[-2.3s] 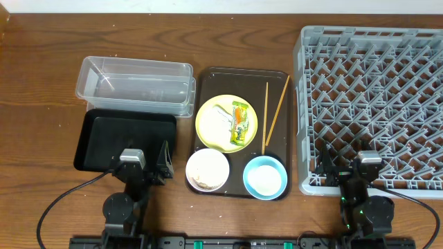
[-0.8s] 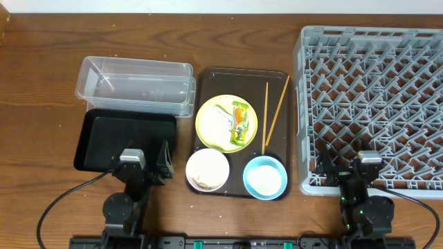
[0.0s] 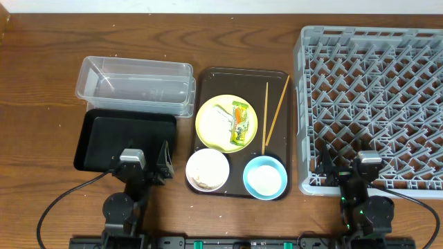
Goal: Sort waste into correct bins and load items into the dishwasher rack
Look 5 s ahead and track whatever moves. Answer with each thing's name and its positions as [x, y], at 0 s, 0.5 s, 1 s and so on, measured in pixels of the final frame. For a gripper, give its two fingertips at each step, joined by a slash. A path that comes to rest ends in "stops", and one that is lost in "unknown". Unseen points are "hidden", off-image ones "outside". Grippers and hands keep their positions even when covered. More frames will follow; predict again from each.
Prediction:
white cup: [264, 180] [264, 180] [264, 180] [264, 180] [264, 180] [264, 180] [264, 180] [264, 180] [264, 180] [264, 171] [251, 144]
robot's left gripper: [133, 142]/[166, 146] [133, 142]/[166, 146] [133, 142]/[166, 146] [133, 142]/[166, 146] [133, 142]/[166, 146] [140, 141]/[173, 149] [157, 134]/[187, 151] [194, 120]/[215, 131] [247, 165]/[268, 175] [261, 173]/[263, 174] [237, 124]/[237, 124]
robot's right gripper: [323, 142]/[360, 141] [323, 142]/[360, 141] [323, 142]/[360, 141] [323, 142]/[360, 141] [323, 142]/[360, 141] [321, 141]/[356, 137] [313, 150]/[346, 141] [312, 128]/[346, 128] [310, 126]/[343, 125] [310, 128]/[343, 128] [298, 126]/[323, 114]

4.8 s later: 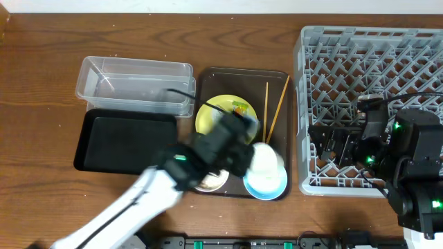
white cup: [264, 164] [240, 129] [237, 136] [325, 139] [373, 144] [364, 152] stops
pale pink bowl: [208, 169] [208, 169] [208, 169] [208, 169] [208, 169] [208, 169] [208, 169] [207, 170] [207, 166] [190, 152] [163, 133]
leftover rice: [207, 172] [207, 172] [207, 172] [207, 172] [207, 172] [207, 172] [207, 172] [206, 173] [206, 169] [186, 160] [152, 148]
green and orange snack wrapper: [239, 124] [239, 124] [239, 124] [239, 124] [239, 124] [239, 124] [239, 124] [239, 124] [242, 118] [244, 115] [244, 115]
robot's left gripper: [259, 154]/[260, 155] [227, 131]/[227, 132] [226, 135]/[226, 136] [226, 130]/[228, 138] [225, 128]/[228, 135] [225, 130]/[231, 136] [226, 154]/[243, 160] [224, 165]/[237, 168] [233, 170]/[234, 170] [220, 137]/[221, 137] [154, 116]/[154, 116]
robot's right gripper: [310, 128]/[341, 128] [268, 145]/[281, 116] [242, 154]/[246, 135] [313, 130]/[330, 128] [369, 147]/[387, 160] [351, 137]/[376, 156] [337, 122]/[362, 126] [334, 127]/[358, 132] stops

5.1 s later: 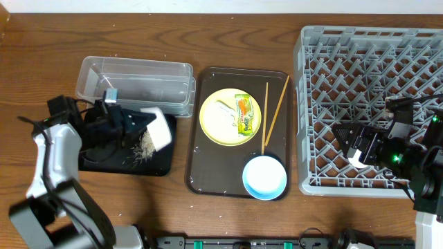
pale pink bowl: [157, 129] [149, 122] [149, 127] [161, 136] [186, 149] [210, 163] [219, 165] stops
crumpled white napkin: [224, 115] [224, 115] [224, 115] [224, 115] hidden hidden hidden hidden hidden hidden [155, 94]
robot's left gripper: [148, 115]/[148, 115] [140, 114]/[140, 114] [136, 115]/[135, 115] [159, 127]/[159, 126] [223, 157]/[223, 157] [229, 170]/[244, 173] [219, 109]/[242, 115] [223, 120]/[233, 123] [218, 97]/[219, 98] [161, 82]/[184, 82] [235, 110]/[255, 117]

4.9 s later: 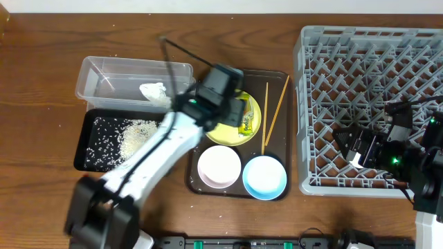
green and orange snack wrapper: [244, 115] [233, 92] [222, 69] [201, 76] [181, 82] [168, 86] stops
robot's left gripper: [227, 103]/[248, 110] [244, 126]/[249, 128] [216, 88]/[217, 88] [154, 82]/[163, 80] [175, 95]/[196, 95] [214, 119]/[234, 125] [191, 111]/[225, 122] [177, 112]/[215, 123] [125, 109]/[168, 119] [134, 130]/[173, 142] [145, 141]/[180, 152]

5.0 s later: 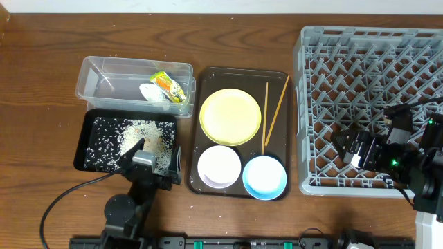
pale pink bowl: [219, 167] [219, 167] [219, 167] [219, 167] [219, 167] [218, 170] [261, 148] [372, 84] [407, 87] [376, 96] [359, 98]
robot's right gripper: [333, 135]/[364, 142] [333, 135]/[364, 142] [336, 126]/[367, 133] [286, 142]/[312, 136] [240, 149]/[261, 141] [230, 168]/[237, 164] [248, 139]/[248, 139] [404, 102]/[404, 102] [416, 96]/[416, 96] [384, 96]/[387, 97] [302, 112]/[327, 110]

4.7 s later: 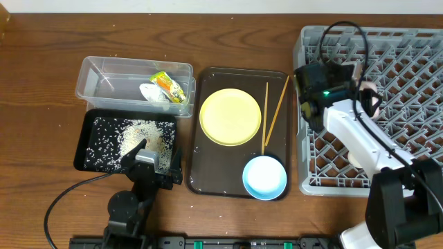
light blue bowl: [265, 178] [265, 178] [264, 172] [270, 139] [363, 98] [422, 90] [405, 97] [381, 104] stops
robot's right gripper: [355, 99]/[380, 99] [262, 132]/[282, 125] [266, 159]/[278, 152] [274, 155]/[274, 155] [400, 87]/[400, 87] outside [410, 99]/[410, 99] [367, 89]/[391, 90] [247, 118]/[268, 115] [239, 142]/[253, 144] [251, 141]/[251, 141]

